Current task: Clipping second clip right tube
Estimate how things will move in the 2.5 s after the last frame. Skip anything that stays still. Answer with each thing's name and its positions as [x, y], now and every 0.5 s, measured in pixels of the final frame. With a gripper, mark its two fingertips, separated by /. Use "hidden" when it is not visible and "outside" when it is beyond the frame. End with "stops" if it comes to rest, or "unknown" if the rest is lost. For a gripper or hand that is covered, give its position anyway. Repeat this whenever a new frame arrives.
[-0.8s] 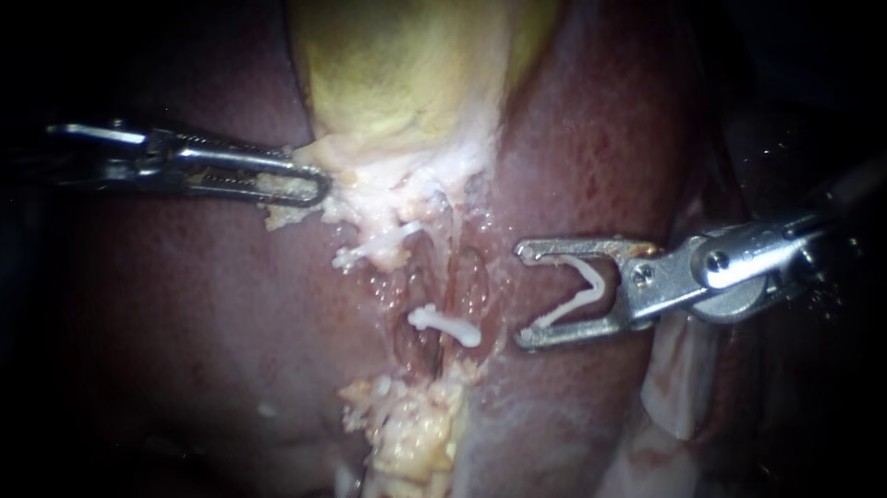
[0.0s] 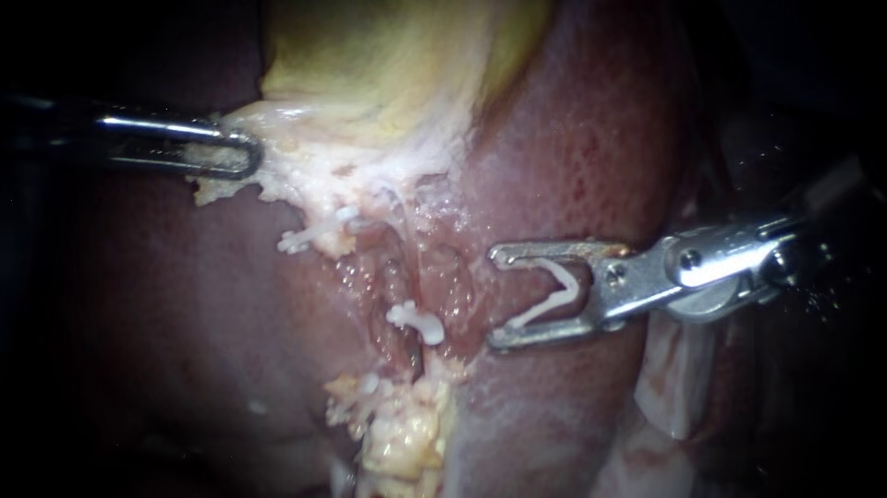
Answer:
white surgical clip: [547, 292] [503, 296] [459, 299] [430, 315] [413, 332] [417, 339]
right gripper: [489, 255]/[489, 340] [449, 262]/[447, 338] [408, 269]/[404, 336] [381, 293]/[376, 353] [367, 324]/[364, 351] [370, 331]/[369, 354]

